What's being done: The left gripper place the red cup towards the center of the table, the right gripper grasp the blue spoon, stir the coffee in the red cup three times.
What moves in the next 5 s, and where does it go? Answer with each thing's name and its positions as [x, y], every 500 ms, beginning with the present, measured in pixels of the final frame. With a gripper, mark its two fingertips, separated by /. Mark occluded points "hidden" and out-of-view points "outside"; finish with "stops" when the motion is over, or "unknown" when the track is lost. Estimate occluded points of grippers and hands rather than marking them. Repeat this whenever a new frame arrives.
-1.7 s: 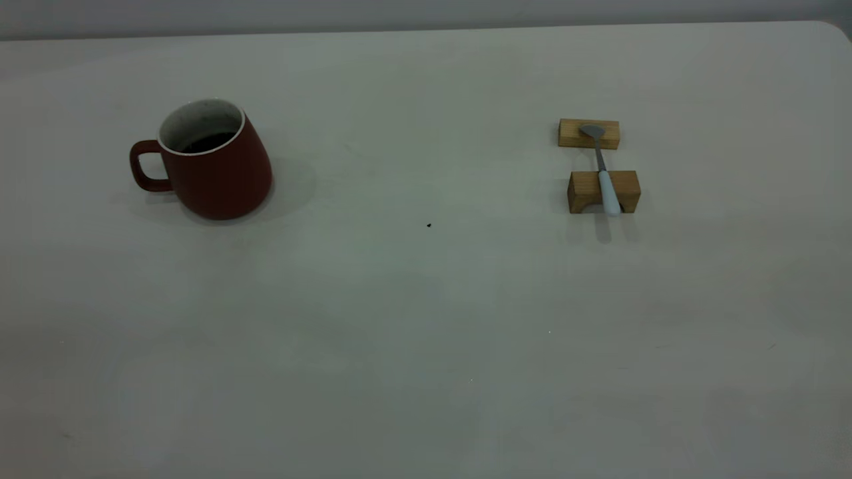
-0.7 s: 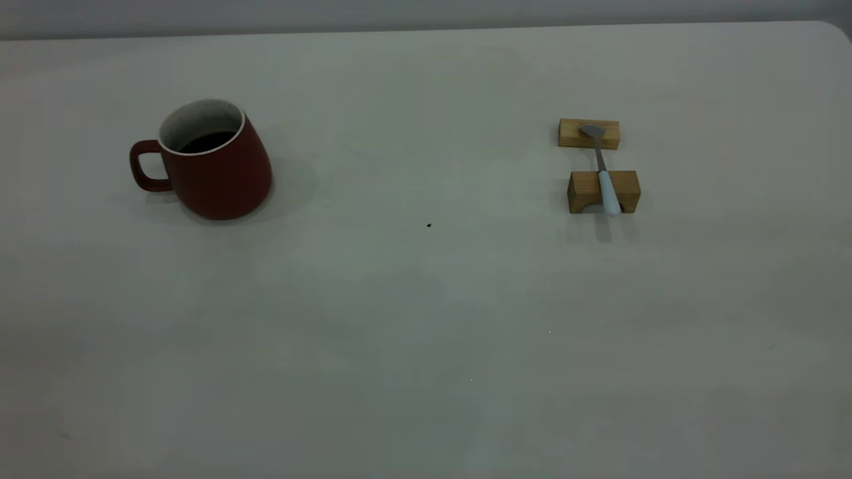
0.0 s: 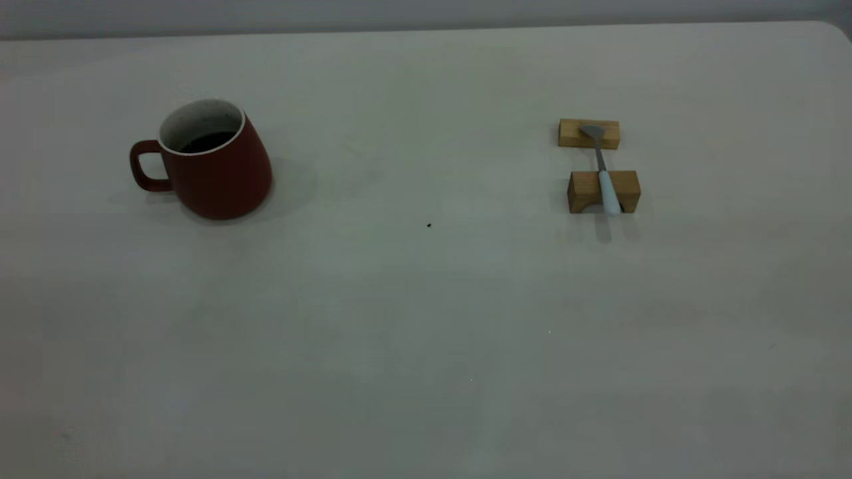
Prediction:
red cup with coffee: [209, 160] [209, 160] [209, 160] [209, 160] [209, 160] [209, 160] [210, 159] [252, 167] [329, 179] [372, 189] [382, 193]
robot's left gripper: outside outside outside [29, 78]/[46, 126] [99, 117]/[103, 163] [135, 133]/[137, 174] [139, 148]/[139, 165] [180, 148]/[178, 164] [272, 153]/[269, 170] [322, 164]/[317, 181] [330, 161]/[319, 202]

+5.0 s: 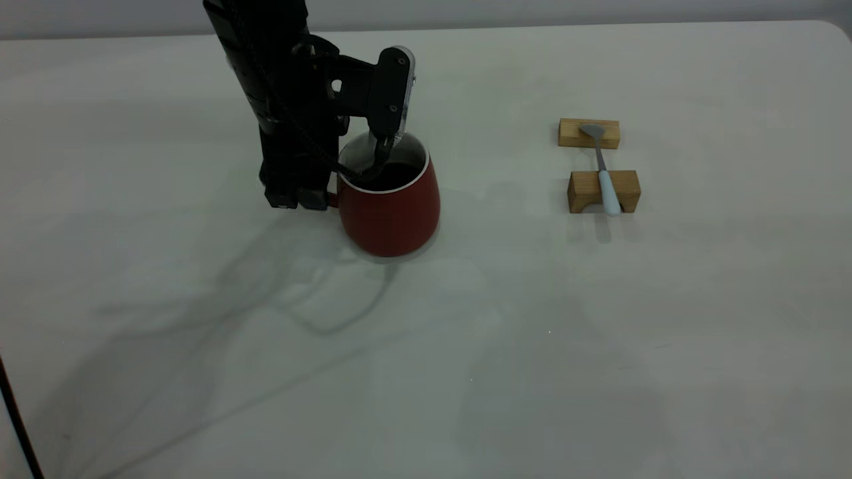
robot's left gripper: [330, 157]/[318, 205] outside/[295, 19] outside outside outside outside outside stops
robot's right gripper: outside outside outside outside outside outside outside outside outside outside [734, 146]/[810, 135]

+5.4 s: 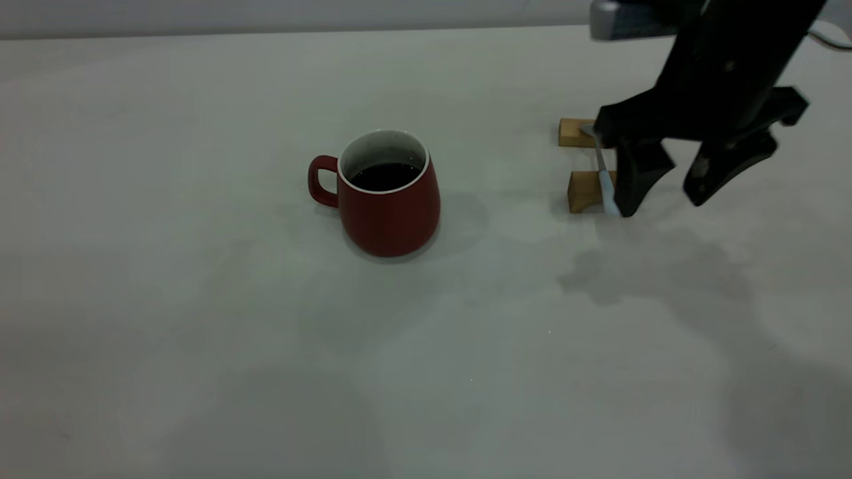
blue-handled spoon: [603, 170] [603, 170] [603, 170] hidden hidden hidden [337, 22] [338, 80] [365, 141] [360, 146] [369, 147]
robot's right gripper: [625, 205]/[692, 193] [591, 203]/[652, 192] [581, 220]/[639, 210] [596, 220]/[629, 214] [603, 138]/[617, 137] outside outside outside [324, 70]/[322, 80] [371, 73]/[369, 82] [330, 70]/[329, 80]

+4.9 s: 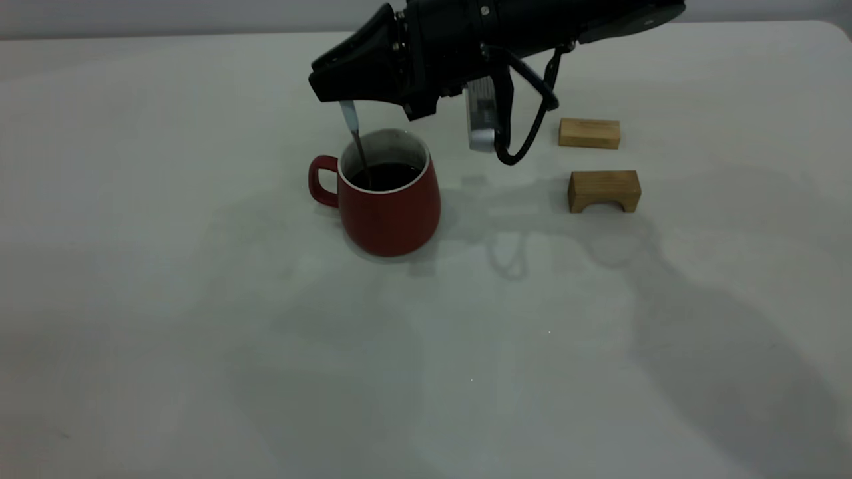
blue-handled spoon: [361, 146] [395, 150] [382, 122] [367, 161] [383, 158] [394, 157] [374, 188] stops
robot's right gripper: [324, 75]/[322, 84] [364, 88]/[362, 95] [350, 70]/[350, 81] [330, 102]/[329, 111] [362, 93]/[362, 104] [359, 101]/[360, 115] [362, 107]/[384, 153] [450, 9]/[504, 46] outside outside outside

